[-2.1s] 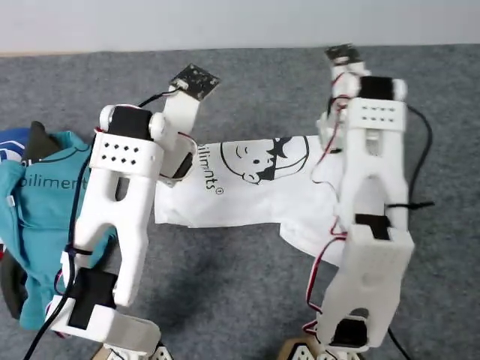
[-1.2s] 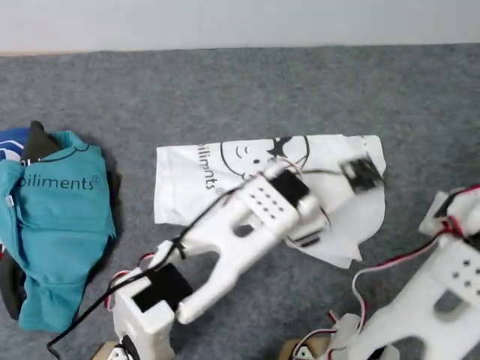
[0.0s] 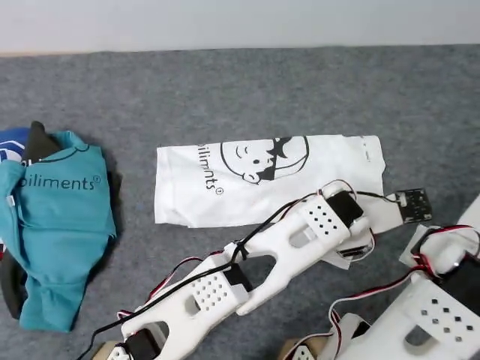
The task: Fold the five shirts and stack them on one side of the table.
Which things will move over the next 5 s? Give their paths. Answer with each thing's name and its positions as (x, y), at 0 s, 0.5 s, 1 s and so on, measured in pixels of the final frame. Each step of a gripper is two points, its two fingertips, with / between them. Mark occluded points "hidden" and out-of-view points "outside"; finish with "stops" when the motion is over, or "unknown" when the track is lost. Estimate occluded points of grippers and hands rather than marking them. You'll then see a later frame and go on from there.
white printed T-shirt: (276, 187) (276, 187) (276, 187) (276, 187) (276, 187) (276, 187) (276, 187) (272, 182) (269, 179) stops
left gripper: (335, 247)/(330, 229) (321, 200)/(317, 194) (299, 183)/(294, 177) (290, 166)/(281, 155) (313, 205)/(305, 189) (325, 237)/(320, 223) (332, 247)/(329, 241) (311, 200)/(307, 194) (294, 180)/(290, 174) (286, 176)/(280, 167) (299, 180)/(289, 165)

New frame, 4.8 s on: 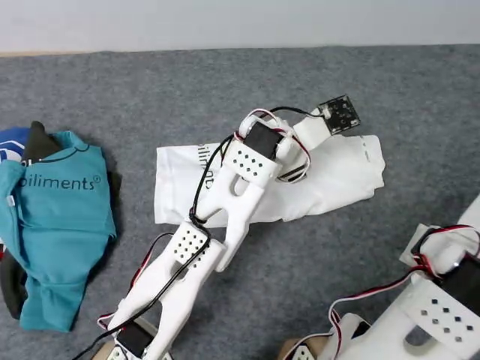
white printed T-shirt: (269, 178) (269, 179) (268, 179) (268, 179) (268, 179) (268, 179) (268, 179) (268, 179) (268, 179) (259, 178) (236, 173)
left gripper: (287, 176)/(277, 164) (295, 203)/(289, 192) (291, 213)/(287, 206) (288, 205)/(283, 199) (284, 195)/(279, 189) (270, 171)/(262, 164) (212, 146)/(198, 138) (198, 163)/(180, 156) (184, 180)/(163, 173) (165, 182)/(146, 176) (138, 162)/(130, 158)

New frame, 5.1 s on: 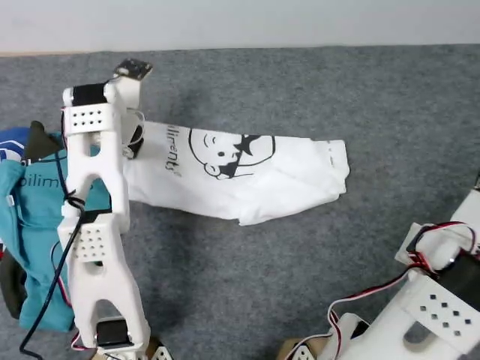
white printed T-shirt: (232, 173) (253, 174) (271, 174) (285, 174) stops
left gripper: (133, 158)/(127, 155) (203, 161)/(197, 157) (259, 170)/(254, 165) (307, 176)/(301, 170) (320, 171)/(310, 162) (293, 158)/(278, 147) (217, 152)/(202, 145) (173, 159)/(159, 154) (158, 165)/(144, 160) (143, 171)/(130, 167) (137, 173)/(124, 170)
right gripper: (418, 264)/(425, 272) (418, 264)/(425, 272) (418, 264)/(425, 272) (418, 264)/(425, 272) (418, 264)/(425, 272) (402, 259)/(411, 265) (363, 231)/(372, 233) (330, 210)/(339, 209) (308, 202)/(316, 200) (286, 194)/(293, 192) (289, 192)/(295, 189)

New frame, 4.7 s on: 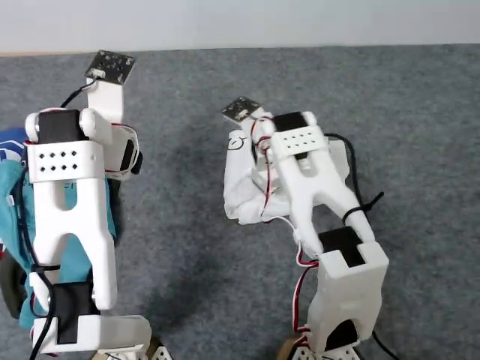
white printed T-shirt: (284, 175) (286, 175) (288, 175) (289, 176) (289, 176) (289, 176) (289, 176) (289, 176) (288, 180) (287, 186) (287, 188)
left gripper: (137, 173)/(124, 169) (137, 174)/(124, 170) (137, 174)/(124, 170) (134, 174)/(121, 171) (120, 176)/(107, 174) (106, 178)/(92, 176) (95, 179)/(81, 178) stops
right gripper: (277, 191)/(284, 188) (296, 192)/(302, 189) (315, 192)/(321, 189) (326, 193)/(332, 190) (307, 196)/(314, 193) (289, 199)/(296, 196) (269, 201)/(277, 198) (243, 200)/(251, 195) (233, 203)/(241, 199) (244, 214)/(251, 210) (255, 203)/(263, 199)

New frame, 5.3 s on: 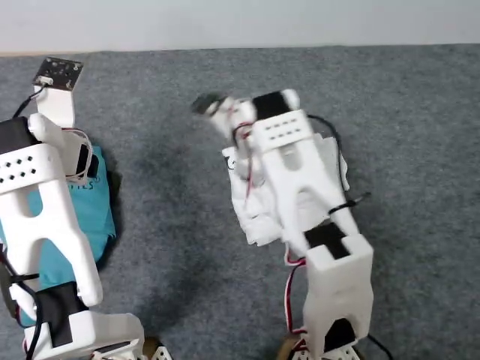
left gripper: (95, 178)/(81, 177) (81, 175)/(67, 176) (78, 184)/(64, 185) (74, 193)/(60, 194) (75, 198)/(61, 199) (77, 200)/(64, 200) stops
right gripper: (261, 187)/(269, 183) (290, 163)/(299, 159) (305, 159)/(313, 156) (319, 155)/(328, 152) (329, 171)/(338, 169) (335, 196)/(342, 195) (333, 207)/(341, 206) (331, 218)/(339, 218) (302, 220)/(310, 218) (274, 221)/(282, 218) (249, 225)/(257, 221)

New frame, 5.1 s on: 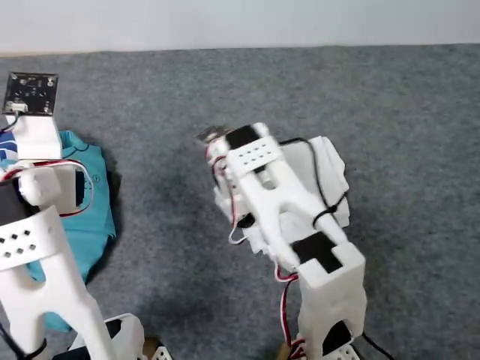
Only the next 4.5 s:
white printed T-shirt: (289, 193) (289, 193) (285, 192) (283, 191) (283, 192) (283, 192) (285, 192) (302, 173) (310, 162) (310, 161)
left gripper: (80, 202)/(67, 202) (80, 202)/(67, 202) (80, 202)/(67, 202) (81, 204)/(68, 204) (89, 209)/(75, 209) (97, 215)/(84, 214) stops
right gripper: (245, 227)/(253, 222) (233, 190)/(241, 185) (233, 179)/(241, 174) (249, 169)/(256, 166) (285, 168)/(293, 166) (307, 184)/(316, 183) (311, 191)/(320, 190) (330, 173)/(337, 170) (339, 163)/(345, 158) (338, 153)/(347, 152)

